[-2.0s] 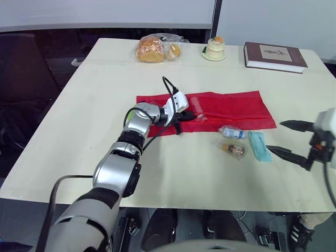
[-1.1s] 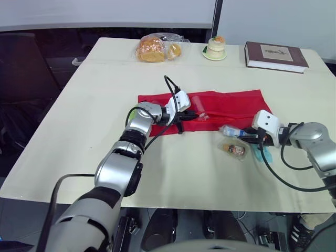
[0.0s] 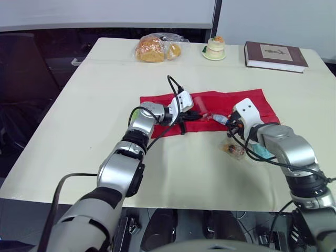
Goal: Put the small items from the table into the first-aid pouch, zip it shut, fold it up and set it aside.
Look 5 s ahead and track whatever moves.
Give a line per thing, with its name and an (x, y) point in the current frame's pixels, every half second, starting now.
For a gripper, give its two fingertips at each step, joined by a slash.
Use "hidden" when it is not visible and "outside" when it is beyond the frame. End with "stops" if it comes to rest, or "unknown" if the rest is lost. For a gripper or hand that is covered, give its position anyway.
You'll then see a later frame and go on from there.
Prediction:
small white bottle with blue label: (222, 120) (209, 110) (211, 112) (211, 110) (209, 108) stops
small brown bottle in plastic wrap: (234, 150) (234, 150) (232, 149) (232, 149) (232, 149) (232, 149) (233, 149) (233, 149) (231, 148) (230, 147) (229, 132)
right gripper: (226, 124)/(229, 120) (211, 119)/(214, 114) (220, 123)/(224, 119) (216, 121)/(218, 118) (210, 120)/(213, 118) (241, 126)/(243, 123) outside outside outside (234, 155)/(237, 145) (232, 141)/(236, 135)

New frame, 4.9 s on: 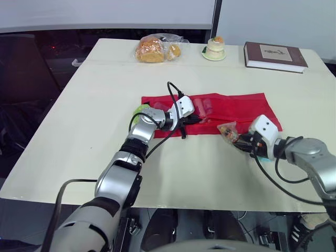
red first-aid pouch: (211, 114) (213, 115) (210, 115) (208, 115) (199, 114) (189, 113) (186, 114) stops
small white bottle with blue label: (207, 107) (211, 107) (207, 108) (206, 108) (196, 107) (187, 106) stops
small brown bottle in plastic wrap: (230, 134) (227, 125) (218, 114) (214, 108) (205, 108) (196, 108) (194, 108) (196, 108) (196, 108) (196, 108) hidden
green ring zipper pull: (142, 113) (144, 115) (143, 119) (142, 124) hidden hidden hidden (121, 108) stops
left gripper: (202, 119)/(202, 120) (206, 119)/(206, 120) (205, 122)/(205, 123) (205, 122)/(205, 124) (192, 120)/(192, 122) (179, 118)/(179, 120) (167, 116)/(170, 127) (160, 113)/(163, 132) (199, 111)/(204, 129) (223, 110)/(228, 125) (224, 110)/(227, 118)
right gripper: (233, 143)/(236, 137) (228, 132)/(233, 125) (216, 122)/(221, 117) (211, 119)/(215, 114) (244, 133)/(257, 120) (278, 146)/(299, 127) (288, 153)/(309, 131) (286, 157)/(308, 133) (278, 152)/(301, 133) (272, 151)/(296, 136) (267, 156)/(291, 143)

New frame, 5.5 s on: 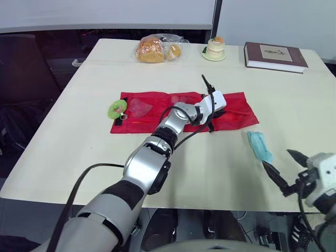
red first-aid pouch: (184, 112) (186, 113) (188, 114) (190, 116) (196, 121) (202, 124) (205, 126) (205, 127) (218, 129) (238, 132) (243, 132)
small white bottle with blue label: (183, 105) (185, 106) (187, 107) (190, 108) (196, 112) (201, 115) (203, 117) (201, 118) (215, 121) (235, 123) (239, 123)
small brown bottle in plastic wrap: hidden hidden hidden hidden hidden hidden hidden (211, 122) (226, 123) (245, 126) (249, 126)
folded light blue face mask: (260, 147) (254, 143) (248, 140) (243, 133) (245, 121) (250, 121) (253, 123) (250, 122) (264, 121) (284, 123) (288, 124)
green ring zipper pull: (118, 109) (119, 109) (121, 108) (125, 108) (131, 110) (135, 115) (136, 118) hidden (152, 127) (167, 128) (171, 129)
left gripper: (225, 110)/(226, 112) (228, 113)/(229, 115) (232, 115)/(232, 117) (236, 119)/(237, 121) (243, 125)/(243, 127) (247, 126)/(247, 128) (243, 124)/(243, 129) (206, 119)/(207, 139) (182, 121)/(184, 144) (170, 130)/(174, 153) (152, 142)/(162, 156)
right gripper: (262, 161)/(287, 150) (257, 155)/(274, 148) (251, 150)/(262, 145) (246, 141)/(250, 139) (245, 130)/(249, 129) (244, 141)/(259, 136) (254, 147)/(276, 140) (260, 144)/(281, 143) (284, 143)/(290, 142) (296, 146)/(315, 143) (286, 163)/(306, 144)

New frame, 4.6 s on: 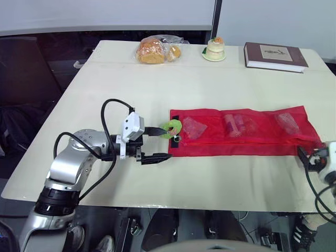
red first-aid pouch: (243, 132) (243, 133) (245, 134) (248, 134) (250, 135) (253, 136) (256, 137) (259, 138) (253, 137) (243, 133) (247, 133)
small white bottle with blue label: (239, 123) (240, 124) (242, 125) (245, 125) (248, 125) (251, 126) (255, 128) (257, 129) (252, 127) (239, 125) hidden
small brown bottle in plastic wrap: (249, 126) (250, 126) (253, 127) (256, 127) (259, 127) (262, 128) (265, 130) (268, 131) (263, 130) (250, 128) hidden
folded light blue face mask: (288, 124) (288, 124) (290, 125) (293, 124) (295, 123) (298, 123) (302, 126) (304, 127) (299, 125) hidden (292, 126)
green ring zipper pull: (171, 129) (171, 129) (174, 130) (177, 132) (181, 135) (184, 136) (188, 136) (191, 136) (185, 135) (173, 125) (174, 125)
left gripper: (168, 132)/(173, 155) (158, 142)/(166, 154) (179, 142)/(182, 144) (177, 142)/(179, 145) (174, 143)/(176, 145) (179, 144)/(179, 146) (193, 146)/(194, 149) (198, 149)/(198, 151) (192, 148)/(192, 150) (175, 138)/(175, 140) (177, 138)/(177, 140)
right gripper: (298, 146)/(321, 143) (282, 162)/(301, 142) (263, 157)/(279, 130) (259, 155)/(274, 128) (254, 153)/(270, 126) (251, 151)/(266, 125) (249, 152)/(264, 125) (248, 152)/(264, 125) (245, 151)/(260, 124) (224, 139)/(239, 114) (172, 118)/(186, 98)

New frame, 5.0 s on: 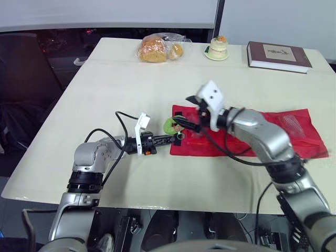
red first-aid pouch: (247, 133) (246, 132) (246, 132) (239, 130) (233, 129) (229, 127) (224, 126) (222, 126) (222, 127) (220, 127) (225, 127)
folded light blue face mask: (292, 126) (291, 124) (291, 124) (286, 124) (280, 124) (275, 123) (271, 123) (269, 123) (268, 123) (266, 122) (270, 122)
green ring zipper pull: (174, 125) (175, 129) (177, 128) (205, 125) (242, 125) (287, 129) (320, 133) (309, 140) (308, 142) (305, 140) (311, 138)
left gripper: (177, 138)/(177, 140) (178, 139)/(178, 141) (177, 139)/(177, 141) (169, 136)/(169, 138) (163, 133)/(163, 136) (157, 130)/(157, 132) (151, 127)/(153, 129) (140, 122)/(149, 126) (174, 108)/(178, 131) (191, 107)/(189, 137) (192, 108)/(191, 139)
right gripper: (172, 118)/(186, 98) (169, 128)/(177, 119) (176, 127)/(180, 124) (205, 125)/(209, 122) (242, 127)/(246, 124) (285, 132)/(289, 128) (316, 138)/(323, 135) (301, 150)/(322, 154) (282, 155)/(287, 152) (279, 146)/(278, 137) (279, 136)/(278, 132)

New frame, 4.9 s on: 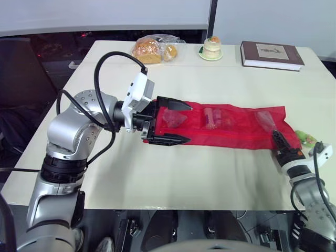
red first-aid pouch: (220, 127) (243, 130) (231, 131) (220, 131) (216, 132) (219, 133) (220, 133) (205, 133) (192, 132) (193, 131) (203, 130)
small white bottle with blue label: (217, 118) (235, 123) hidden hidden hidden hidden hidden hidden hidden hidden hidden
small brown bottle in plastic wrap: (227, 121) (245, 127) hidden hidden hidden hidden hidden hidden hidden hidden hidden
folded light blue face mask: (266, 122) (285, 122) hidden hidden hidden hidden hidden hidden hidden hidden hidden
green ring zipper pull: (306, 139) (332, 133) (278, 135) (223, 137) (203, 138) (206, 140) (208, 140) (194, 141) (182, 139) (180, 138) hidden
left gripper: (193, 109)/(191, 140) (191, 107)/(191, 138) (181, 117)/(184, 140) (171, 127)/(177, 143) (170, 134)/(174, 137) (184, 136)/(186, 132) (183, 135)/(185, 132) (164, 133)/(165, 130) (153, 127)/(154, 125) (161, 122)/(162, 120) (189, 122)/(189, 120)
right gripper: (274, 136)/(274, 131) (297, 138)/(298, 135) (269, 141)/(275, 128) (241, 143)/(253, 120) (238, 147)/(249, 117) (244, 145)/(253, 115) (242, 144)/(251, 113) (238, 143)/(248, 113) (227, 134)/(233, 119) (220, 127)/(221, 125) (228, 127)/(229, 124)

